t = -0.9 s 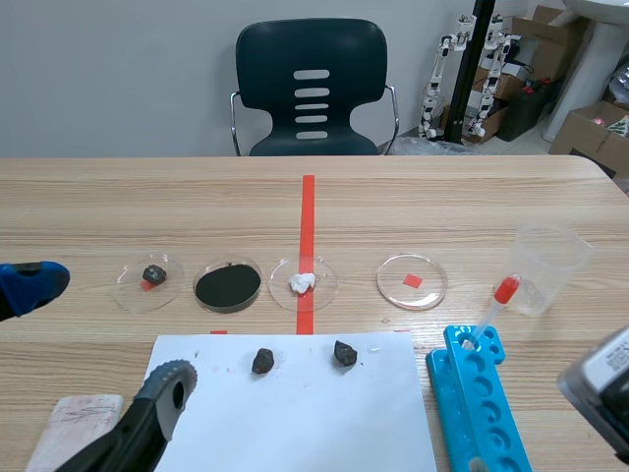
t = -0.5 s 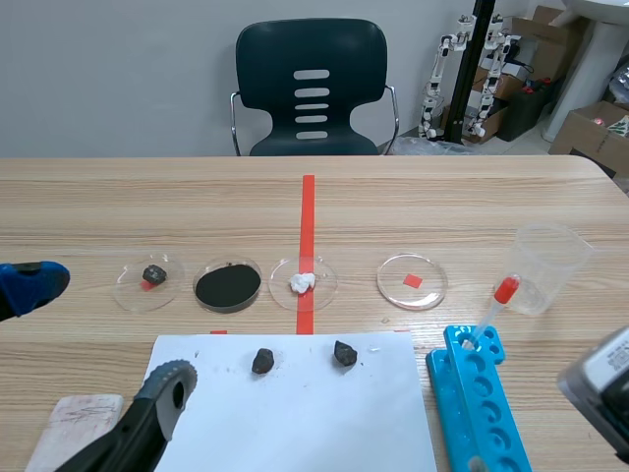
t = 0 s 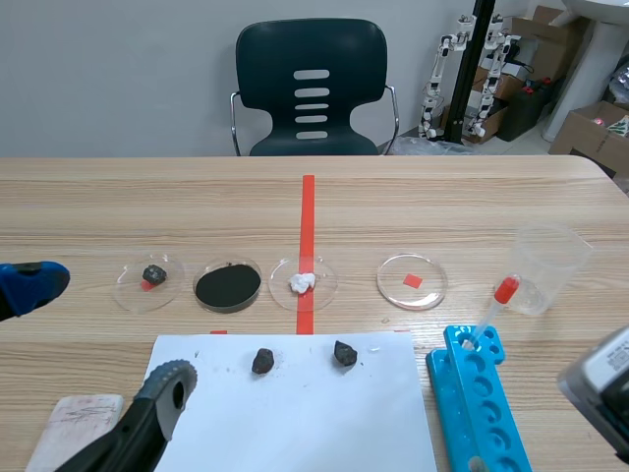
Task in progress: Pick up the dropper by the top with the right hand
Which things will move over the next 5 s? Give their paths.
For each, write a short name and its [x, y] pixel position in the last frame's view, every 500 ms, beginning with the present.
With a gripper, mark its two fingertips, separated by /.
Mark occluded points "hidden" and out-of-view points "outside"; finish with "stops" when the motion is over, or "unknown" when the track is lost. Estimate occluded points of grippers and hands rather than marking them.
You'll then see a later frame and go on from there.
right gripper: [475, 460]/[592, 379] [460, 426]/[582, 355] [471, 446]/[610, 380] [466, 413]/[592, 361] [454, 343]/[572, 297] [444, 327]/[552, 285] [439, 322]/[543, 280] [450, 314]/[532, 281] [469, 307]/[515, 289] [475, 304]/[511, 291] [482, 300]/[507, 294]

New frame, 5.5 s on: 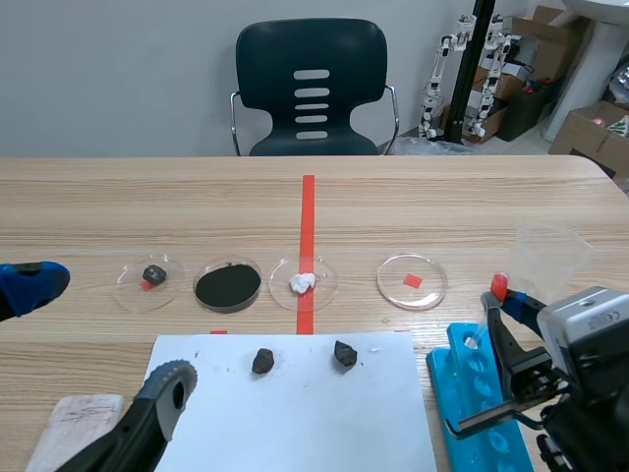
clear dropper with red bulb: [486, 312] [495, 296] [503, 280] [511, 265] [529, 245] [545, 251] [551, 254] stops
right gripper: [488, 297]/[503, 296] [495, 282]/[511, 281] [501, 267]/[518, 266] [507, 252]/[526, 251] [524, 232]/[546, 233] [543, 236]/[565, 238] [550, 237]/[573, 240] stops

